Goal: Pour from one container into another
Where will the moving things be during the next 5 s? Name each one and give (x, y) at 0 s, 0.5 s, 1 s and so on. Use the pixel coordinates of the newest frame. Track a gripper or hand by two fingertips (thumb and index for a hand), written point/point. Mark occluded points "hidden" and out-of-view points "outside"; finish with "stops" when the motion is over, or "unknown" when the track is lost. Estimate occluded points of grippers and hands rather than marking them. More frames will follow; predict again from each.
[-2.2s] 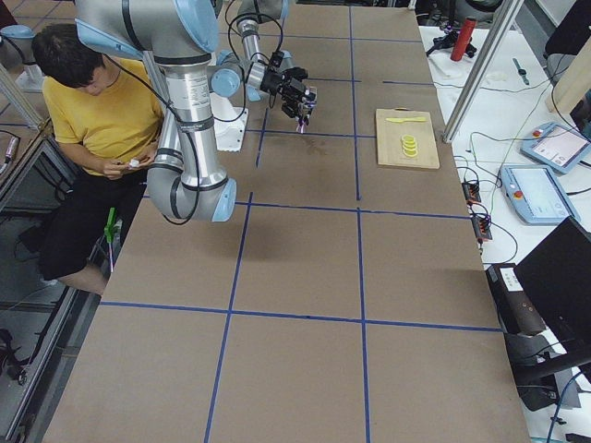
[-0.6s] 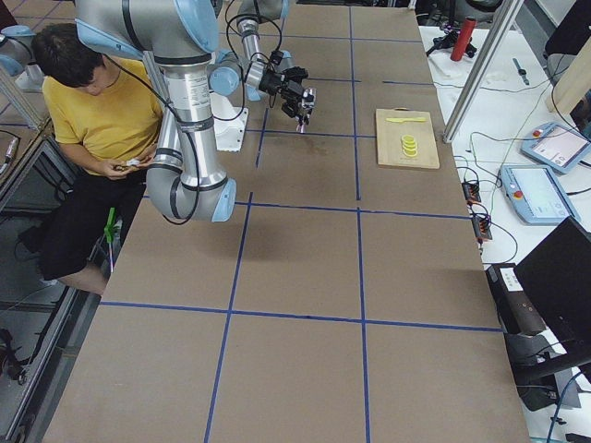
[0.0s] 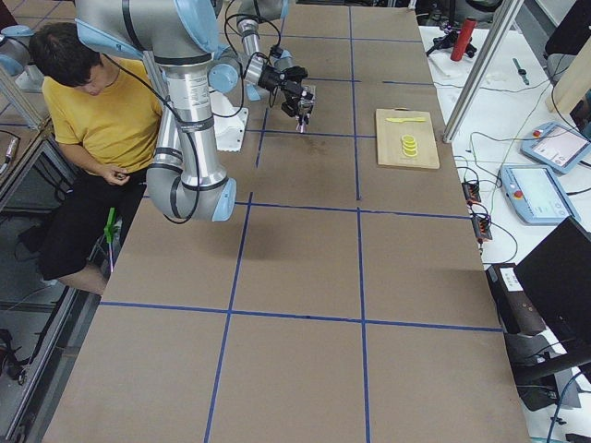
small clear glass cup: (307, 95) (308, 99) (309, 102) (312, 109) (315, 115) (316, 118) stops
steel jigger: (301, 119) (309, 106) (316, 93) (325, 76) (334, 59) (335, 46) (333, 41) (332, 43) (331, 45) (330, 47) (329, 50)
hand on the left: (127, 172)/(127, 179) (135, 167)/(135, 174) (144, 163)/(143, 169) (143, 161)/(143, 167) (142, 159)/(142, 164) (142, 159)/(142, 165) (136, 164)/(135, 170) (123, 171)/(123, 177) (115, 180)/(116, 185) (113, 189)/(115, 195) (112, 197)/(114, 203)
hand on the right: outside outside outside outside (130, 153)/(127, 162) outside outside outside (119, 168)/(118, 178) (117, 181)/(116, 190) (115, 192)/(115, 201)
robot's left gripper: (303, 126)/(298, 127) (307, 121)/(303, 122) (315, 107)/(311, 108) (332, 87)/(329, 89) (338, 66)/(336, 68) (335, 49)/(334, 52) (332, 47)/(332, 49) (331, 47)/(331, 49) (330, 51)/(330, 53) (329, 54)/(329, 56) (328, 55)/(328, 58)
robot's right gripper: (309, 99)/(312, 99) (310, 97)/(311, 99) (310, 103)/(311, 108) (314, 112)/(315, 117) (317, 118)/(317, 124) stops

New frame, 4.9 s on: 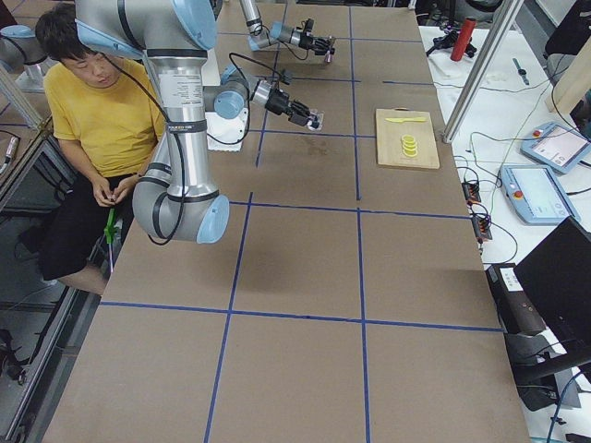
small clear glass cup: (316, 121) (316, 121) (316, 121) (316, 120) (316, 119) (316, 119) (315, 121) (315, 122) (316, 124) (316, 128) (318, 138)
robot's left gripper: (328, 55)/(328, 57) (328, 56)/(328, 59) (328, 57)/(327, 60) (326, 52)/(324, 60) (323, 50)/(321, 59) (318, 51)/(315, 59) (309, 43)/(305, 51) (306, 28)/(302, 34) (316, 26)/(312, 33) (340, 20)/(337, 30) (361, 18)/(358, 28)
robot's right gripper: (318, 121)/(318, 127) (318, 121)/(318, 127) (318, 121)/(318, 127) (318, 120)/(318, 125) (318, 120)/(318, 125) (318, 120)/(318, 125) (318, 120)/(318, 126) (317, 123)/(317, 128) (318, 124)/(318, 129) (319, 128)/(319, 134) (321, 139)/(320, 145)

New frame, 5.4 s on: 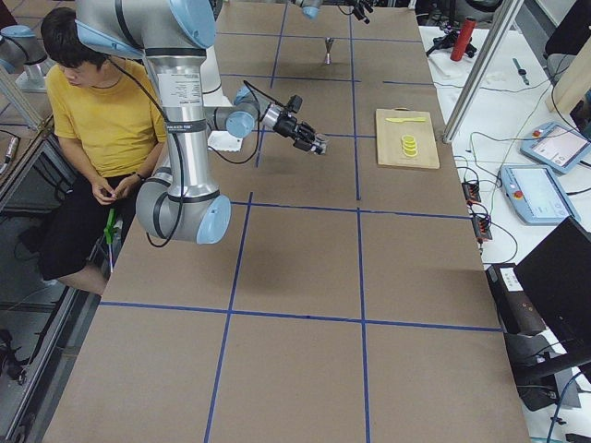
small clear glass cup: (319, 145) (319, 163) (319, 177) (320, 182) (321, 186) (321, 190) (321, 191) (320, 192) stops
robot's left gripper: (365, 18)/(362, 28) (367, 16)/(364, 25) (372, 13)/(371, 22) stops
robot's right gripper: (322, 145)/(321, 152) (322, 163)/(321, 171) (322, 178)/(320, 187) (322, 185)/(321, 194) (323, 187)/(322, 196) (325, 187)/(323, 196) (324, 188)/(323, 197) (323, 190)/(322, 199) stops

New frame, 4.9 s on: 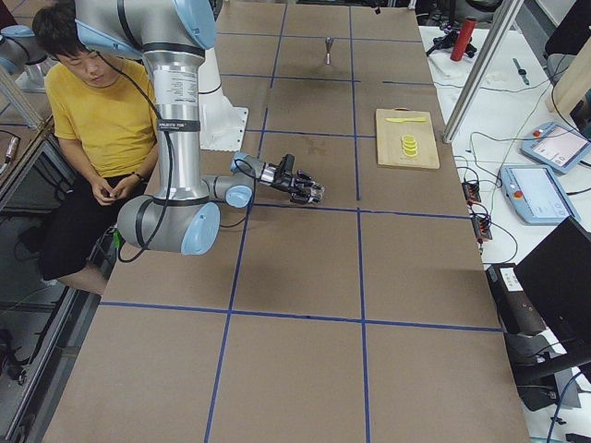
hand on the left: (114, 194)/(115, 200) (112, 200)/(112, 207) (111, 207)/(110, 215) outside outside outside outside outside outside outside outside
robot's left gripper: (373, 10)/(371, 19) (374, 10)/(371, 19) (373, 10)/(371, 19) (372, 10)/(370, 19) (371, 11)/(369, 19) (370, 11)/(368, 20) (369, 12)/(367, 20) (367, 14)/(364, 23) (363, 15)/(360, 23) (359, 5)/(356, 13) outside/(341, 2)
robot's right gripper: (320, 190)/(318, 200) (316, 184)/(313, 202) (302, 178)/(301, 196) (293, 185)/(293, 205) (299, 194)/(298, 215) (321, 195)/(321, 216) (348, 196)/(350, 218) (379, 221)/(383, 244) (380, 264)/(390, 292) (355, 289)/(367, 321) (334, 296)/(348, 328)

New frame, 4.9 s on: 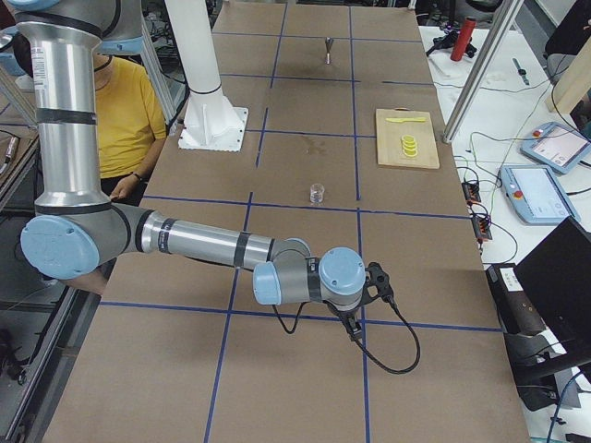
hand on the right: (111, 195)/(115, 200) (109, 195)/(114, 200) (109, 195)/(114, 200) (110, 195)/(115, 201) (111, 195)/(116, 201) (111, 192)/(114, 200) (110, 188)/(111, 197) (110, 180)/(109, 191) (111, 163)/(107, 177) (113, 147)/(106, 164) (119, 162)/(113, 176)
robot's left gripper: outside/(345, 3) outside/(328, 2) outside/(319, 2) outside/(314, 2) (313, 2)/(314, 9) (312, 2)/(311, 9) (312, 1)/(310, 9) (314, 1)/(312, 9) (315, 0)/(312, 8) outside/(312, 7) outside
robot's right gripper: (336, 297)/(350, 329) (327, 296)/(339, 328) (311, 308)/(319, 342) (311, 306)/(318, 340) (311, 299)/(316, 333) (310, 297)/(315, 331) (320, 284)/(327, 317) (322, 264)/(328, 294) (313, 256)/(317, 286) (309, 250)/(314, 279) (309, 248)/(314, 278)

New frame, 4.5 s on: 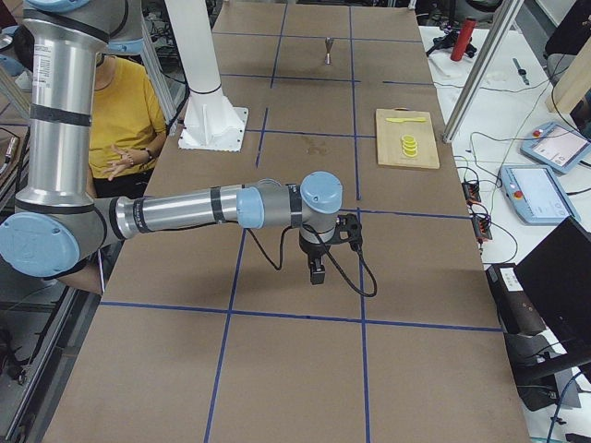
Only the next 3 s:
hand on the right: (113, 147)/(106, 163) (118, 162)/(113, 176) (124, 175)/(119, 187) (130, 184)/(127, 194) (131, 188)/(130, 196) (127, 187)/(127, 196) (124, 188)/(126, 196)
robot's left gripper: outside/(312, 7) outside stops

